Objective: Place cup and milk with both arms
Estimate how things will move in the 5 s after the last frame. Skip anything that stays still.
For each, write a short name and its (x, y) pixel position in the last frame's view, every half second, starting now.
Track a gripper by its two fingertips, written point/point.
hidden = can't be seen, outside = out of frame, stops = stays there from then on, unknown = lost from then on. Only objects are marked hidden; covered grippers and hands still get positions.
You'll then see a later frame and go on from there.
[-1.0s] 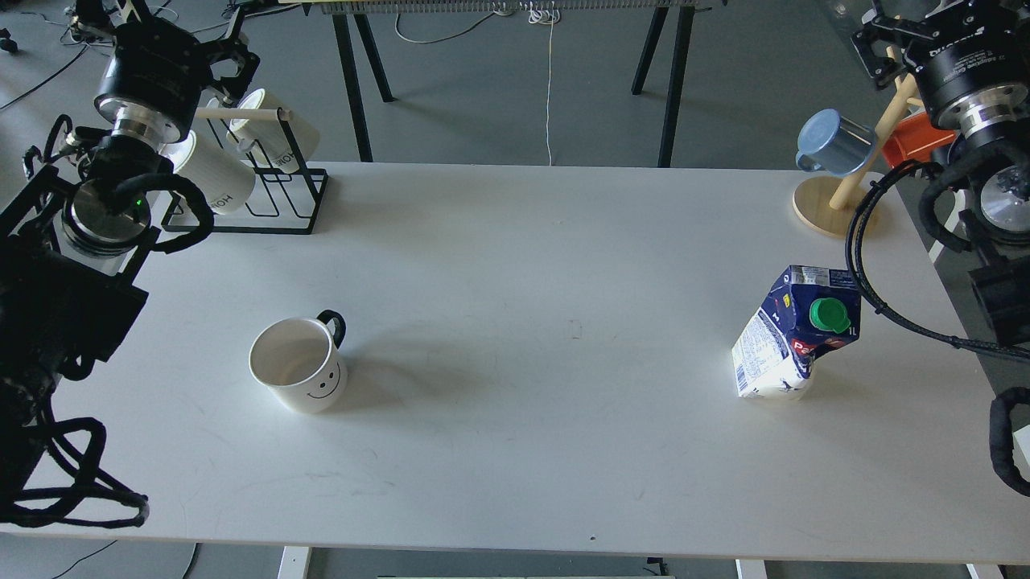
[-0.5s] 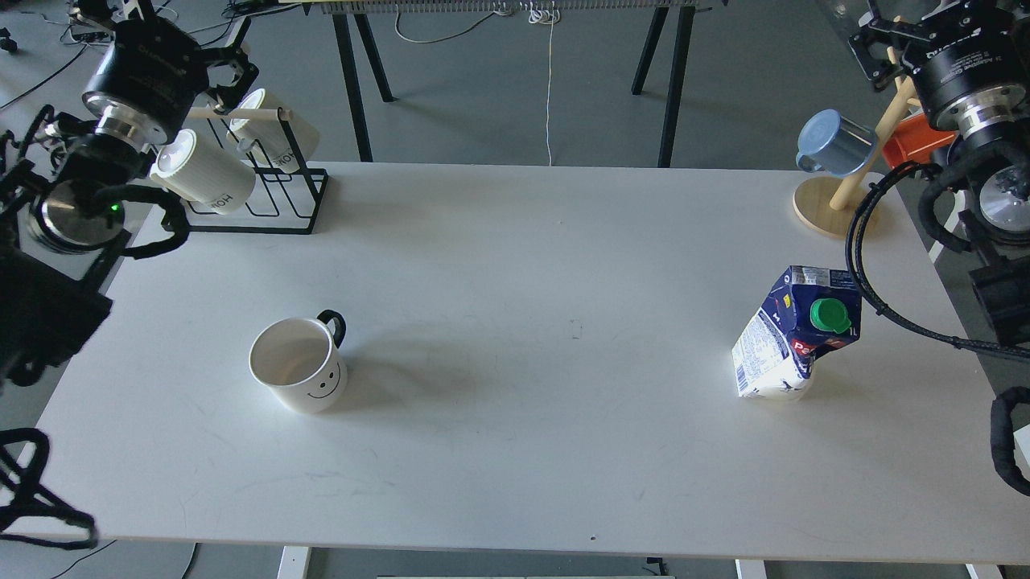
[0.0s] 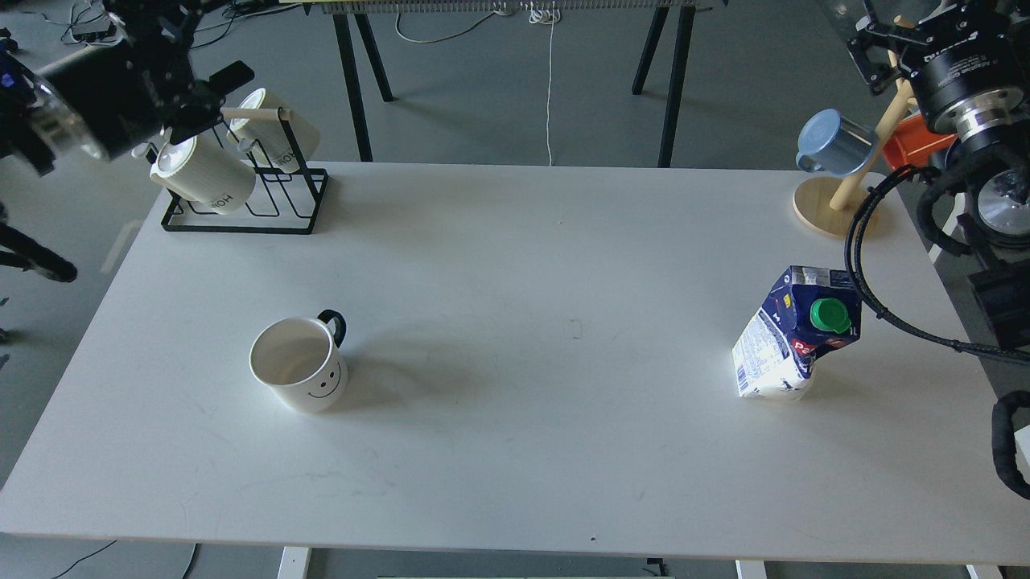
white smiley mug with black handle: (299, 363) (299, 363) (299, 363) (299, 363) (306, 364) (372, 340) (560, 322) (581, 361) (589, 383) (592, 392) (592, 392)
robot's left gripper: (240, 25)/(250, 98) (252, 197)/(203, 207) (271, 305)/(224, 284) (277, 346)/(245, 328) (275, 348)/(265, 342) (344, 322)/(340, 319) (545, 303)/(540, 299) (562, 344)/(556, 339) (583, 346)/(543, 312) (522, 134)/(482, 152) outside/(356, 18)
robot's right gripper: outside/(858, 3) outside/(857, 10) outside/(859, 12) outside/(851, 13) outside/(850, 11) outside/(859, 13) outside/(887, 3) outside outside outside/(934, 12) outside/(982, 194)

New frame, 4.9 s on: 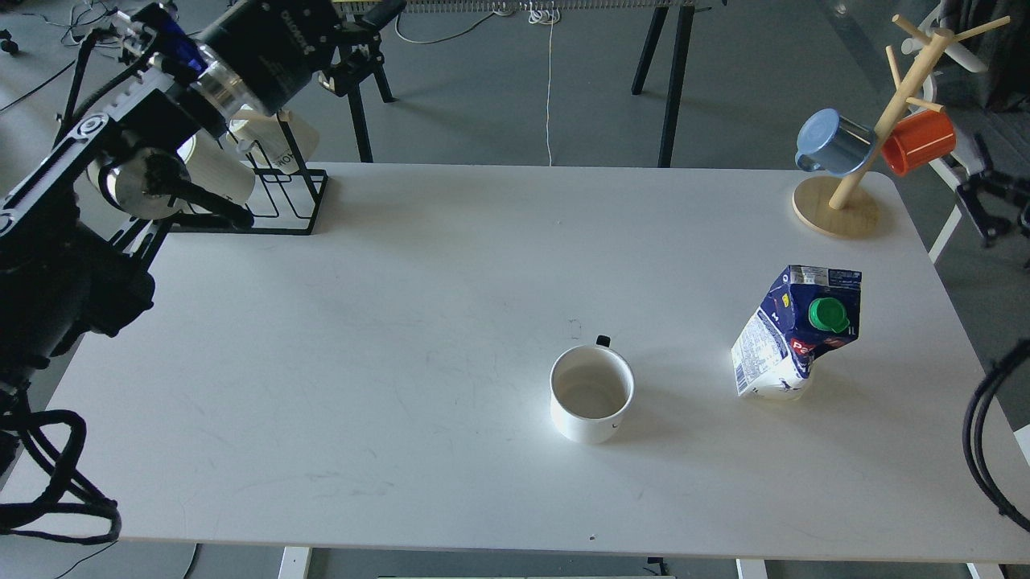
blue and white milk carton with green cap: (795, 333) (795, 333) (795, 333) (795, 333) (790, 333) (747, 353) (694, 371) (676, 373) stops
robot's left gripper: outside/(393, 23) (179, 8)/(260, 61) (181, 15)/(260, 68) (174, 13)/(253, 67) (164, 11)/(244, 66) (166, 7)/(245, 63) (170, 9)/(249, 65) (176, 20)/(252, 75) (174, 21)/(251, 77) (172, 19)/(250, 74) (173, 48)/(251, 96)
robot's right gripper: outside/(978, 154) (997, 379)/(902, 390) (856, 402)/(782, 414) (833, 366)/(763, 376) (803, 342)/(773, 347) (767, 356)/(740, 362) (693, 382)/(667, 390) (692, 378)/(651, 391) (717, 394)/(647, 414) (814, 423)/(735, 450) (976, 204)/(874, 249)

